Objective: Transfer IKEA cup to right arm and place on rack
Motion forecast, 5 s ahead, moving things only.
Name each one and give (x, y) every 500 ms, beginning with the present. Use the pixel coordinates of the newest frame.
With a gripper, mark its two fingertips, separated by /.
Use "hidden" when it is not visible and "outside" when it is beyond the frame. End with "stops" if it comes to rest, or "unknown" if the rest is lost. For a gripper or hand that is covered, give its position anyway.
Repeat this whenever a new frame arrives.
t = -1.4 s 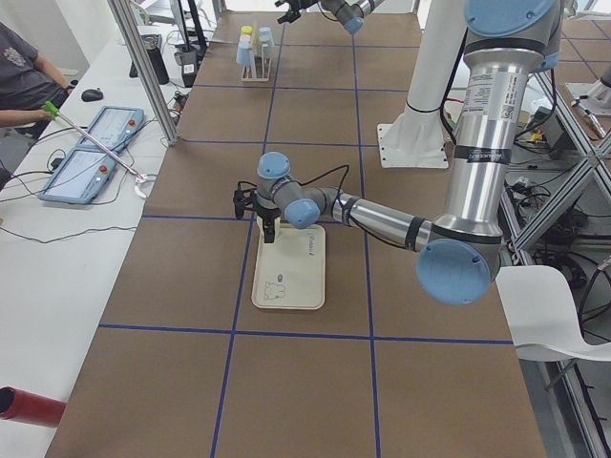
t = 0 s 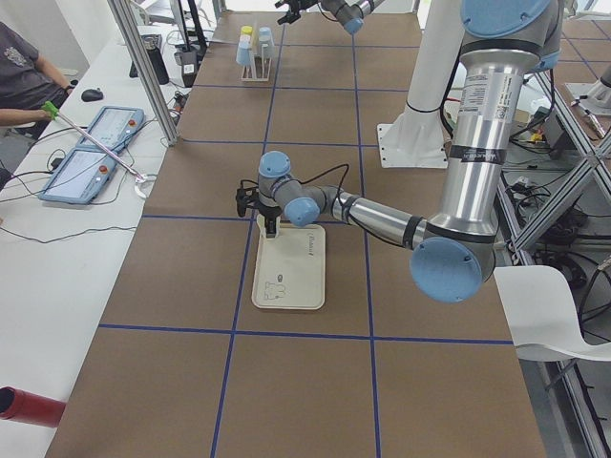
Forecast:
pale cream IKEA cup: (266, 226) (265, 221) (263, 216) (255, 192) (244, 158) hidden hidden hidden (286, 75) (284, 78) (281, 82)
robot's left gripper: (269, 237)/(268, 223) (270, 234)/(270, 227) (269, 226)/(269, 226) (262, 204)/(262, 203) (249, 167)/(248, 166) (245, 141)/(245, 140) (261, 113)/(261, 112) (284, 92)/(284, 91) (292, 86)/(291, 85) (290, 87)/(290, 86) (286, 92)/(286, 92)
robot's right gripper: (274, 7)/(277, 23) (274, 7)/(277, 23) (274, 8)/(277, 23) (275, 11)/(278, 25) (280, 15)/(282, 30) (285, 17)/(288, 35) (290, 17)/(293, 37) (297, 22)/(300, 44) (297, 33)/(300, 56) (290, 56)/(295, 79) (291, 61)/(294, 83)

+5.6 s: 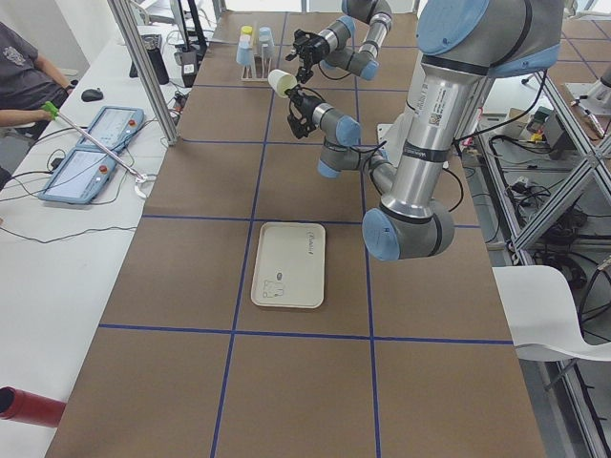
pale cream IKEA cup: (282, 82) (282, 81) (282, 80) (283, 80) (284, 79) (285, 79) (287, 78) (289, 78) (287, 76) (285, 74) (273, 66)
robot's left gripper: (287, 92)/(286, 91) (287, 90)/(287, 89) (287, 90)/(287, 89) (288, 89)/(288, 88) (289, 89)/(288, 89) (290, 88)/(290, 88) (292, 87)/(292, 87) (294, 87)/(294, 87) (295, 89)/(293, 84) (299, 99)/(292, 81) (297, 105)/(289, 85)
robot's right gripper: (287, 61)/(291, 83) (283, 64)/(287, 85) (282, 65)/(286, 86) (282, 66)/(286, 87) (282, 67)/(286, 87) (281, 67)/(286, 88) (281, 68)/(285, 88) (281, 68)/(285, 88) (279, 74)/(283, 89) (279, 73)/(282, 88) (262, 56)/(265, 72)

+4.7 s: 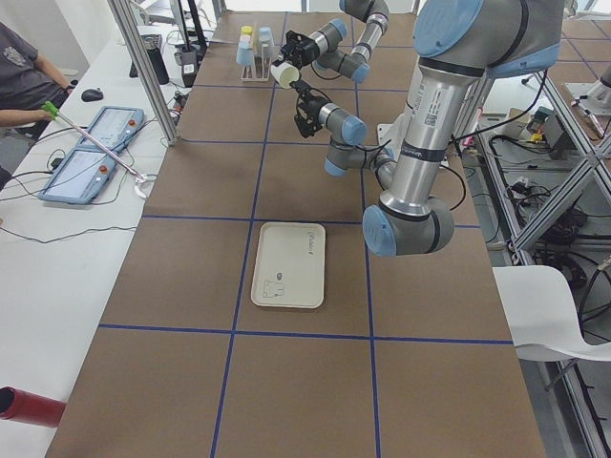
pale cream IKEA cup: (284, 73) (262, 59) (245, 53) (237, 44) (232, 34) (241, 30) (248, 27) (253, 27) (258, 27) (261, 29) (262, 33)
robot's left gripper: (299, 103)/(291, 84) (293, 108)/(287, 87) (287, 120)/(285, 97) (269, 133)/(270, 107) (260, 140)/(262, 114) (252, 168)/(255, 143) (254, 204)/(259, 181) (260, 228)/(266, 203) (264, 269)/(273, 242) (266, 285)/(276, 258) (266, 287)/(276, 260)
robot's right gripper: (273, 66)/(276, 82) (250, 50)/(253, 64) (234, 46)/(238, 55) (225, 39)/(230, 42) (224, 32)/(229, 29) (233, 31)/(239, 24) (242, 28)/(247, 20) (249, 25)/(254, 17) (253, 25)/(258, 17) (254, 31)/(258, 22) (254, 34)/(259, 26)

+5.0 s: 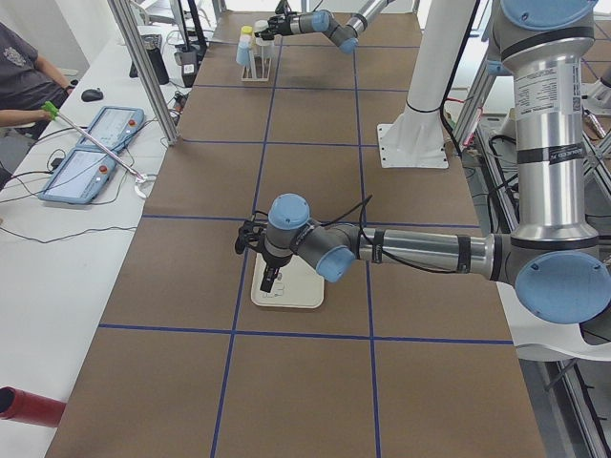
pale cream IKEA cup: (262, 33) (263, 36) (263, 38) (263, 39) (264, 44) (265, 51) stops
robot's left gripper: (266, 287)/(276, 260) (266, 289)/(276, 262) (266, 290)/(276, 263) (266, 290)/(276, 263) (266, 290)/(276, 263) (266, 290)/(276, 263) (266, 290)/(276, 263) (266, 290)/(275, 262) (263, 293)/(274, 265) (262, 302)/(273, 273) (261, 322)/(274, 291)
robot's right gripper: (255, 34)/(259, 26) (255, 38)/(260, 29) (255, 39)/(260, 30) (255, 40)/(260, 31) (256, 42)/(260, 33) (256, 43)/(260, 34) (255, 46)/(261, 34) (254, 45)/(260, 34) (256, 34)/(260, 22) (259, 12)/outside outside

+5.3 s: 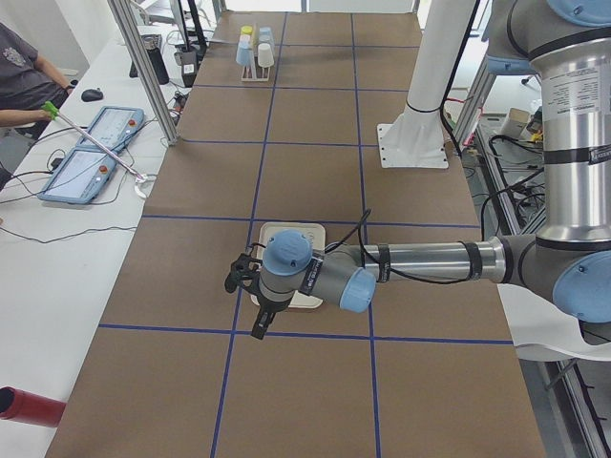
robot's left gripper: (261, 331)/(276, 299) (263, 335)/(279, 304) (264, 342)/(279, 310) (265, 351)/(280, 318) (267, 341)/(279, 308) (264, 329)/(273, 295) stops
robot's right gripper: outside (299, 2)/outside (301, 2)/outside (302, 3)/outside (305, 8)/(302, 1) stops

